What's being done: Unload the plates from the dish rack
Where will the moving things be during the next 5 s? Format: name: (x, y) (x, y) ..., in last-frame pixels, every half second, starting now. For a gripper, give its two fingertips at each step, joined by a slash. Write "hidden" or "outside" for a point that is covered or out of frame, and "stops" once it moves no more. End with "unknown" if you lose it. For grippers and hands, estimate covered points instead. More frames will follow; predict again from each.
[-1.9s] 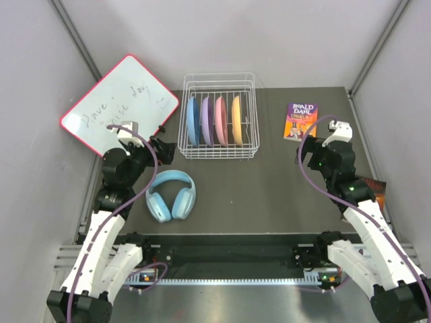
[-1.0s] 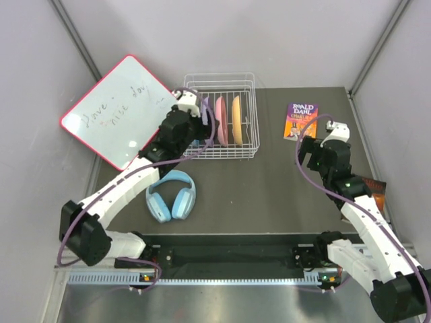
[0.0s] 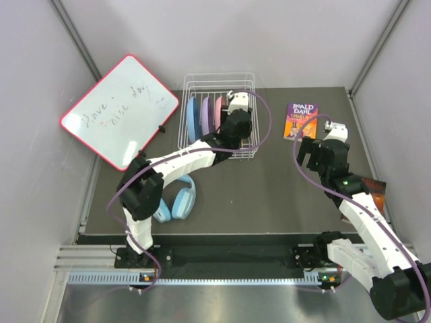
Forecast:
yellow plate: hidden (234, 122) (235, 122) (239, 112) (249, 114) (259, 128) (258, 148) (280, 160) (285, 177) stops
pink plate: (221, 120) (220, 120) (220, 121) (223, 125) (225, 127) hidden (228, 127) stops
blue plate: (193, 121) (193, 118) (194, 117) (199, 119) stops
white wire dish rack: (219, 117) (218, 116) (218, 116) (224, 121) stops
robot's left gripper: (230, 119)/(243, 120) (229, 122)/(229, 122) (229, 123)/(229, 123) (227, 118)/(228, 118) (226, 109)/(226, 109) (231, 120)/(232, 120) (232, 143)/(232, 143) (216, 142)/(240, 146) (189, 127)/(215, 129) (203, 128)/(226, 132) (218, 124)/(231, 127)
robot's right gripper: (300, 153)/(325, 157) (300, 153)/(325, 157) (299, 154)/(324, 158) (300, 152)/(326, 157) (301, 152)/(326, 157) (287, 145)/(308, 149) (281, 147)/(281, 147) (307, 163)/(307, 163) (309, 182)/(309, 182) (305, 175)/(319, 182) (309, 171)/(327, 181)

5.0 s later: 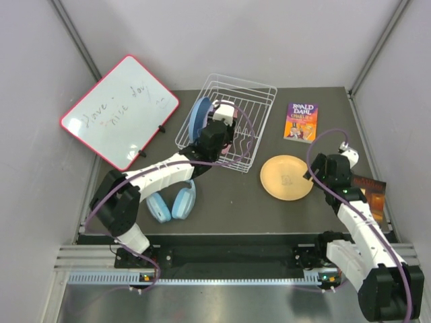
pink plate: (228, 129) (230, 127) (228, 126) (226, 121) (241, 113) (250, 134) (257, 158) (268, 161) (285, 165) (287, 177) (287, 178)
robot's left gripper: (220, 124)/(231, 126) (221, 123)/(224, 123) (221, 121)/(223, 121) (217, 115)/(219, 115) (217, 107)/(218, 107) (221, 128)/(221, 128) (231, 145)/(232, 145) (238, 146)/(240, 146) (206, 138)/(232, 142) (196, 134)/(223, 137) (190, 127)/(212, 129)
robot's right gripper: (309, 171)/(327, 181) (310, 172)/(329, 182) (309, 172)/(328, 181) (309, 171)/(329, 181) (308, 165)/(328, 174) (294, 156)/(311, 161) (285, 153)/(299, 157) (287, 157)/(287, 157) (312, 167)/(312, 167) (307, 176)/(316, 181) (310, 163)/(331, 174)

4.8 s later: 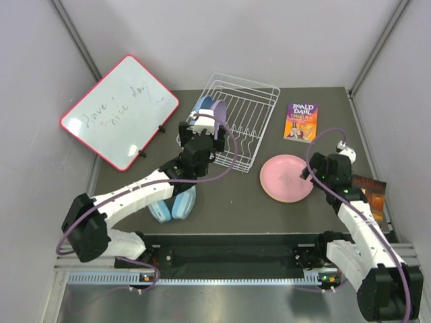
purple plate: (215, 124) hidden hidden (220, 125) (219, 124) (223, 113) (241, 123) (262, 153) (275, 160) (293, 163) (291, 172)
robot's left gripper: (192, 130)/(217, 131) (196, 124)/(216, 126) (206, 123)/(216, 124) (207, 124)/(208, 124) (210, 121)/(210, 121) (199, 106)/(200, 106) (222, 121)/(222, 121) (238, 145)/(238, 145) (234, 146)/(251, 151) (196, 133)/(221, 137) (185, 126)/(209, 128)
robot's right gripper: (304, 170)/(325, 180) (313, 161)/(336, 172) (313, 162)/(336, 173) (313, 162)/(336, 173) (313, 163)/(336, 173) (312, 163)/(335, 173) (294, 160)/(314, 166) (286, 156)/(301, 160) (295, 163)/(295, 163) (320, 171)/(321, 171) (313, 174)/(315, 175)

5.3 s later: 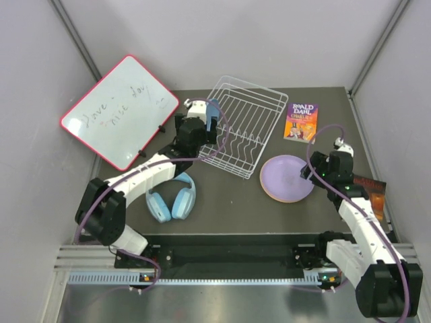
blue plate: (209, 122) (211, 122) (212, 119) (210, 119) (210, 121) (210, 120) (211, 114) (233, 109) (256, 153) (276, 169) (296, 165)
white wire dish rack: (234, 127) (236, 127) (240, 128) (240, 130) stops
robot's left gripper: (188, 127)/(211, 129) (199, 119)/(200, 119) (199, 119)/(200, 119) (196, 116)/(196, 116) (196, 116)/(196, 116) (200, 119)/(200, 119) (196, 112)/(197, 112) (205, 106)/(206, 106) (229, 143)/(230, 144) (246, 156)/(247, 156) (214, 155)/(238, 161)
robot's right gripper: (303, 170)/(319, 177) (311, 163)/(333, 172) (312, 164)/(335, 174) (311, 164)/(333, 174) (310, 164)/(333, 173) (310, 164)/(333, 173) (309, 165)/(331, 174) (295, 162)/(315, 168) (289, 157)/(306, 160) (292, 163)/(293, 163) (321, 167)/(321, 167)

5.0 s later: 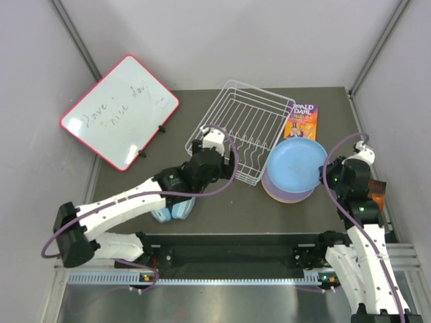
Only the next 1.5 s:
blue plate: (297, 165) (300, 171) (289, 177) (290, 176)
robot's left gripper: (212, 156)/(235, 162) (199, 169)/(222, 173) (193, 173)/(215, 177) (186, 173)/(209, 176)
robot's right gripper: (323, 168)/(323, 168) (325, 173)/(326, 174) (304, 170)/(322, 180) (319, 158)/(342, 170)

